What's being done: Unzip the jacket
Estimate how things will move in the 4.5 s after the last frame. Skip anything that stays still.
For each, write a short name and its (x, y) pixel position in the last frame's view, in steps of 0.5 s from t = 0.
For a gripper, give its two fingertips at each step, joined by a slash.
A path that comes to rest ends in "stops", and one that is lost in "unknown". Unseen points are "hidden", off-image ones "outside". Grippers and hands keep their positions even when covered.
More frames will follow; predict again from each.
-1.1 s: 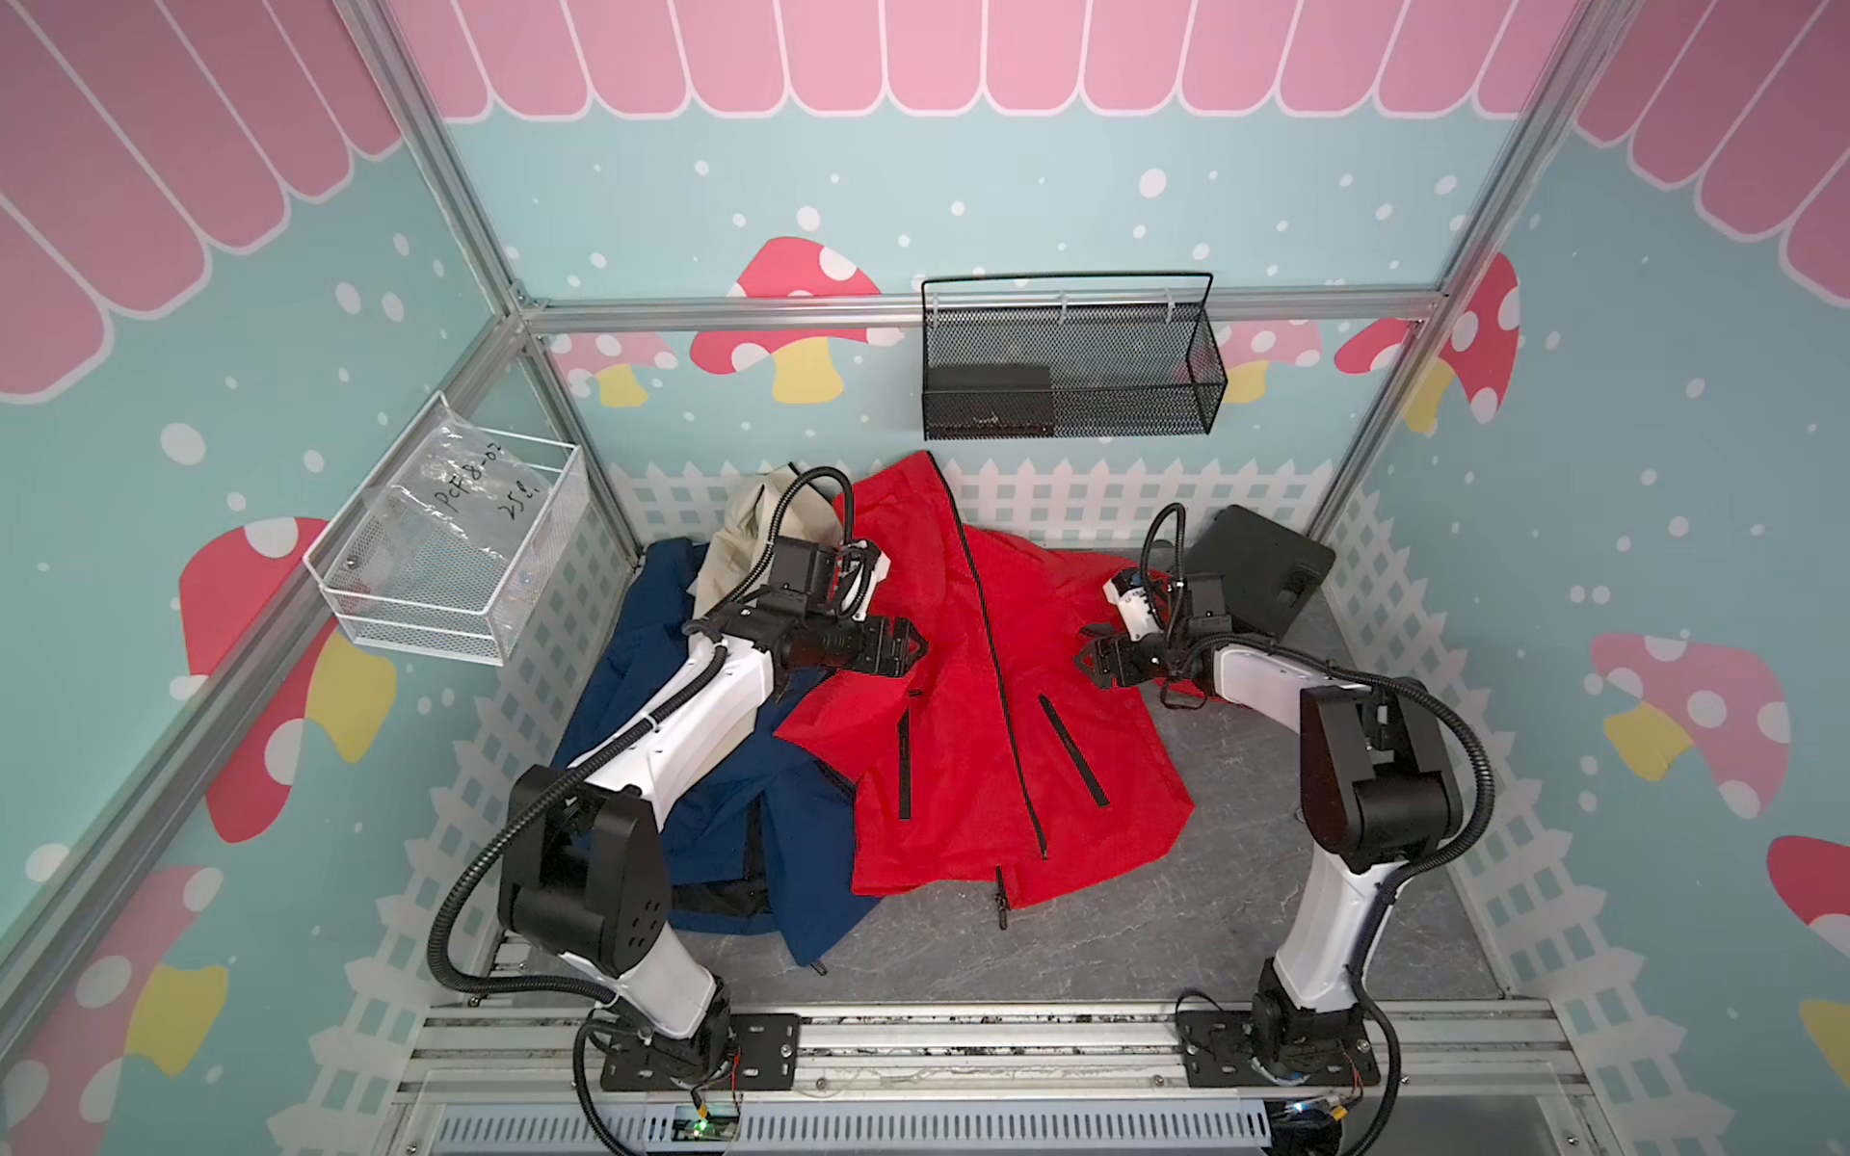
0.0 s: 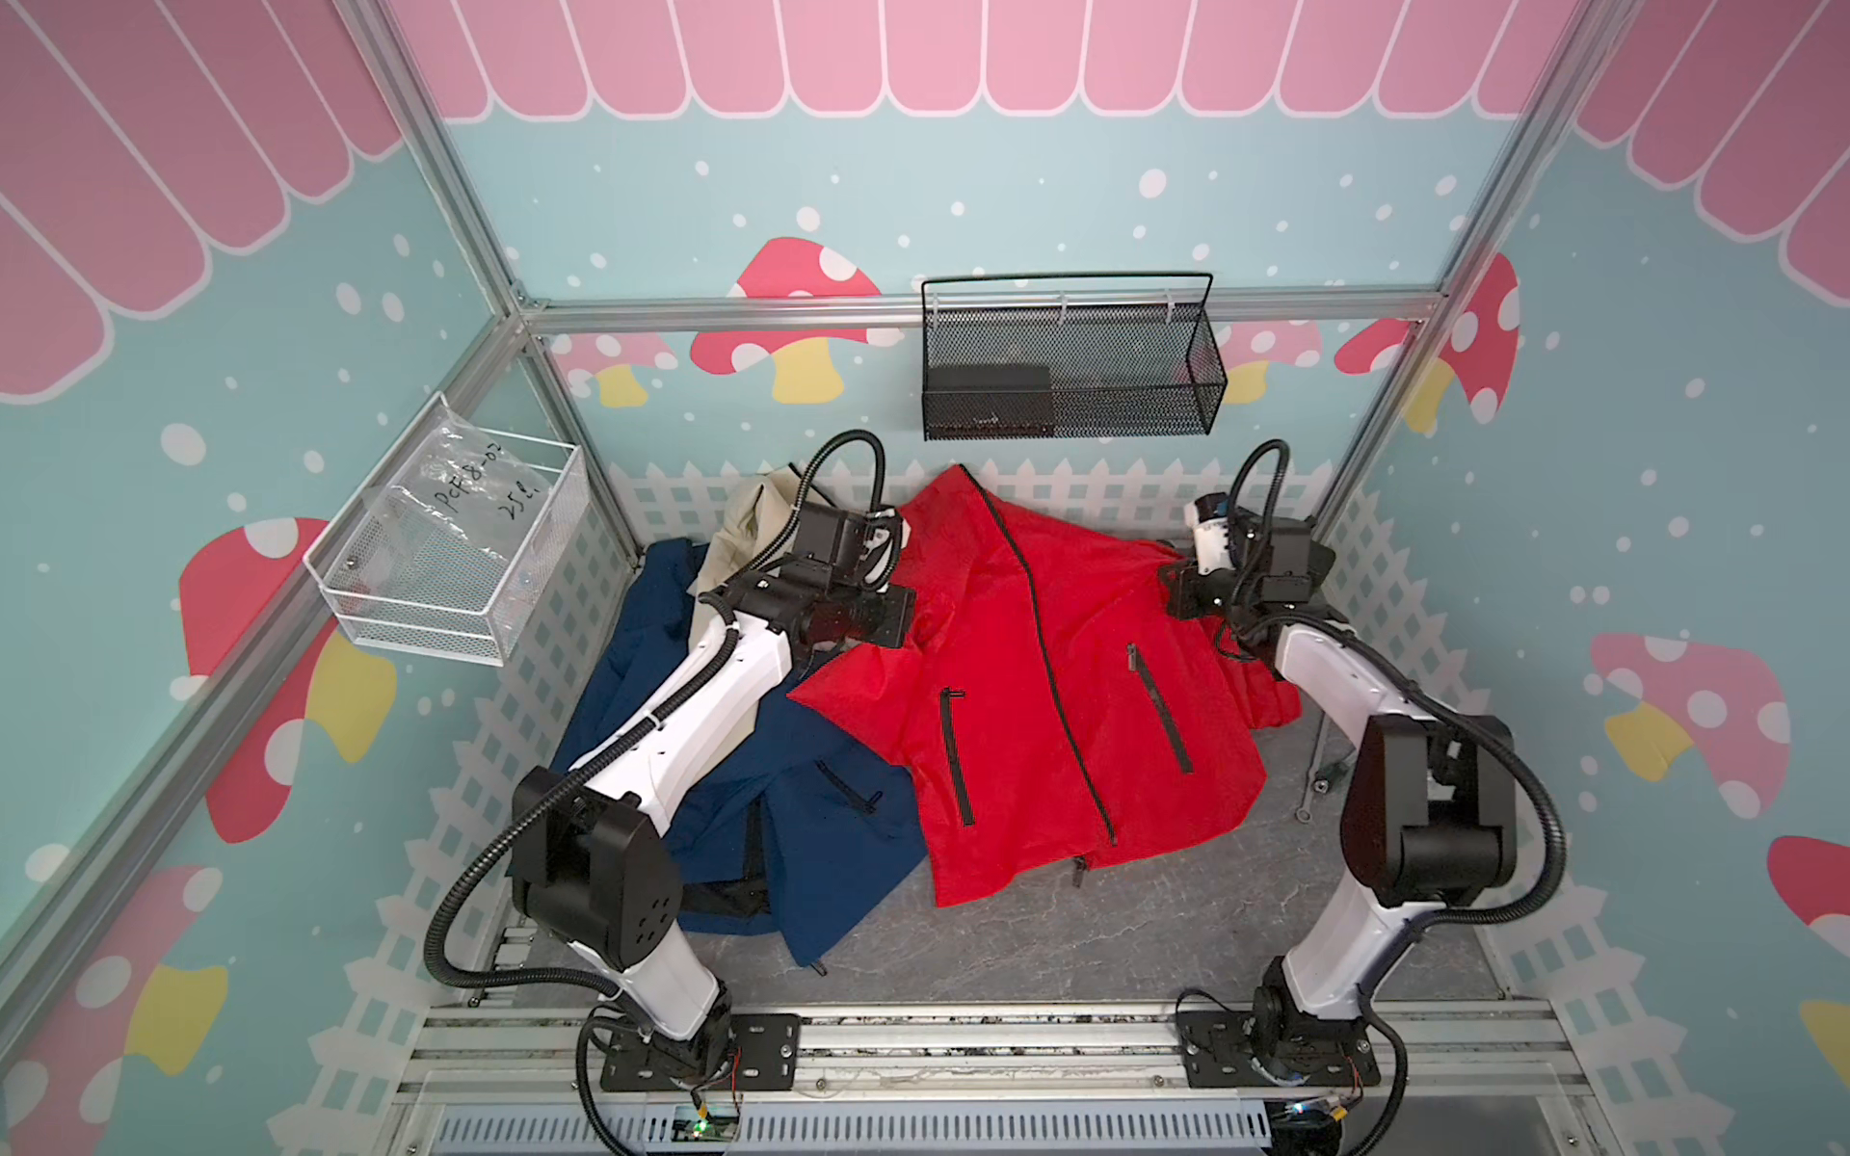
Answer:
red zip-up jacket: (1052, 691) (1120, 664) (1119, 680) stops
robot's left gripper: (908, 613)/(908, 613) (956, 572)/(957, 572) (934, 546)/(975, 552) (812, 568)/(884, 575) (737, 681)/(811, 674) (674, 737)/(749, 713) (690, 727)/(764, 712) (707, 704)/(779, 695) (694, 684)/(766, 670) (708, 688)/(779, 679)
robot's right gripper: (1160, 571)/(1162, 571) (1231, 504)/(1233, 504) (1202, 511)/(1244, 509) (1209, 556)/(1276, 549) (1181, 666)/(1243, 653) (1184, 700)/(1250, 690) stops

